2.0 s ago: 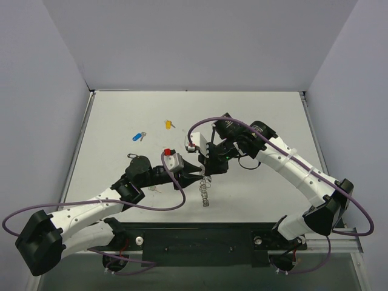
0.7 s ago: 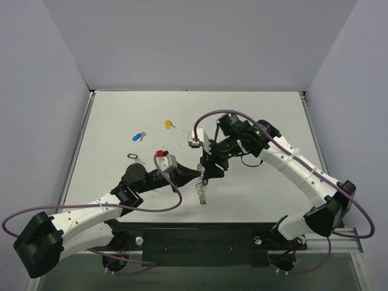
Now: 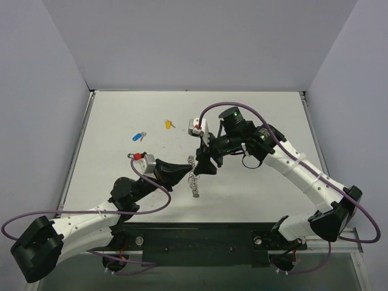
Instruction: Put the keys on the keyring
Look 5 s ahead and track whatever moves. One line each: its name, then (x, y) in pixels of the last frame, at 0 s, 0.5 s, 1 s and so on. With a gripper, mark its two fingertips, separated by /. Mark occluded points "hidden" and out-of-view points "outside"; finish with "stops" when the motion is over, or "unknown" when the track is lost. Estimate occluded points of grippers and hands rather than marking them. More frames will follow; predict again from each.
robot's right gripper: (195, 171)/(196, 160) (191, 165)/(194, 156) (192, 165)/(194, 160) (194, 162)/(195, 159) (194, 165)/(194, 163) (194, 166)/(195, 165) (194, 168)/(195, 166) (195, 167)/(195, 166) (195, 168)/(195, 167) (199, 168)/(199, 166) (200, 168)/(200, 166)

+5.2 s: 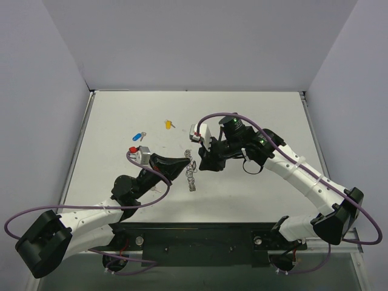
robot's right gripper: (200, 168)/(200, 166) (198, 169)/(199, 163) (196, 160)/(198, 154) (193, 160)/(195, 154) (192, 161)/(195, 153) (192, 162)/(196, 153) (193, 161)/(197, 152) (196, 161)/(199, 151) (197, 162)/(200, 152) (197, 163)/(200, 153) (199, 165)/(200, 155)

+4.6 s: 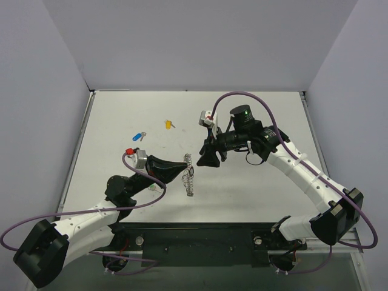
large metal keyring with small rings: (189, 175) (189, 175) (188, 176) (188, 176) (188, 177) (189, 177) (189, 178) (189, 178) (192, 179) (196, 182) (197, 184)
robot's left gripper: (186, 164)/(186, 164) (186, 164)/(186, 164) (186, 165)/(186, 165) (186, 166)/(186, 166) (186, 166)/(186, 166) (187, 167)/(187, 167) (188, 168)/(188, 168) (188, 168)/(188, 168) (185, 162)/(189, 173) (189, 163)/(192, 174) (194, 167)/(196, 176)
robot's right gripper: (198, 163)/(200, 153) (200, 166)/(201, 156) (203, 171)/(202, 161) (204, 173)/(203, 162) (202, 170)/(201, 161) (192, 168)/(192, 164) (190, 168)/(189, 166) (190, 168)/(190, 166) (192, 169)/(192, 168) (200, 172)/(199, 171) (200, 173)/(200, 172)

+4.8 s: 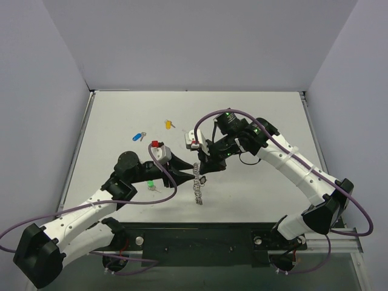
large metal keyring with small rings: (197, 184) (198, 184) (198, 184) (199, 183) (189, 173) (186, 170) (187, 168) (188, 168) (187, 167) (186, 165) (186, 172)
robot's left gripper: (193, 166)/(195, 176) (197, 171)/(198, 176) (198, 172)/(198, 173) (198, 172)/(198, 172) (187, 160)/(187, 160) (184, 155)/(184, 155) (184, 155)/(184, 155) (184, 156)/(184, 156) (184, 155)/(184, 155) (183, 153)/(183, 153) (185, 160)/(185, 160)
robot's right gripper: (200, 173)/(200, 172) (200, 174)/(199, 172) (200, 174)/(200, 172) (199, 174)/(199, 170) (195, 166)/(195, 158) (188, 158)/(190, 151) (190, 153)/(191, 150) (190, 157)/(191, 153) (189, 158)/(189, 156) (188, 162)/(189, 158) (191, 160)/(192, 154)

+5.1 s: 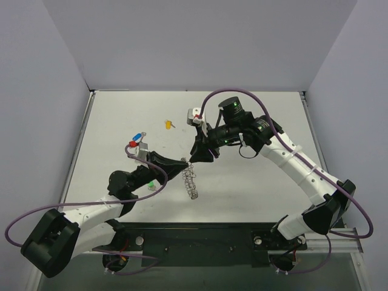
large metal keyring with small rings: (189, 178) (188, 178) (186, 177) (186, 176) (186, 175) (188, 175) (187, 175) (198, 177) (207, 183) (209, 183) (210, 182)
robot's left gripper: (187, 163)/(187, 163) (188, 165)/(188, 165) (187, 164)/(187, 164) (187, 163)/(187, 163) (186, 163)/(186, 163) (186, 162)/(186, 162) (185, 161)/(185, 161) (179, 154)/(183, 164) (196, 165)/(198, 174) (206, 168)/(207, 174) (207, 168)/(208, 173)
robot's right gripper: (190, 160)/(190, 154) (189, 164)/(189, 159) (190, 166)/(190, 162) (189, 166)/(189, 161) (190, 162)/(190, 157) (187, 163)/(187, 161) (187, 162)/(187, 161) (201, 167)/(201, 166) (210, 174)/(209, 172) stops

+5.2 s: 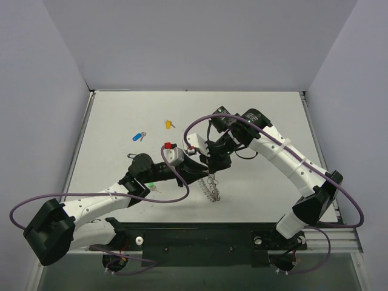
large metal keyring with small rings: (209, 182) (207, 183) (207, 183) (203, 180) (198, 177) (194, 171) (189, 165) (189, 166) (190, 167) (191, 170) (192, 173)
robot's left gripper: (207, 168)/(208, 174) (207, 170)/(208, 174) (207, 171)/(208, 173) (207, 172)/(207, 172) (198, 165)/(198, 165) (192, 157)/(192, 157) (187, 154)/(187, 154) (186, 153)/(186, 153) (186, 152)/(186, 152) (184, 152)/(184, 152) (189, 162)/(189, 162)
robot's right gripper: (210, 173)/(209, 171) (209, 173)/(209, 171) (209, 173)/(209, 171) (208, 174)/(207, 168) (206, 169)/(205, 161) (195, 161)/(196, 154) (195, 156)/(195, 153) (192, 154)/(193, 153) (191, 157)/(191, 156) (190, 161)/(191, 155) (194, 159)/(193, 152)

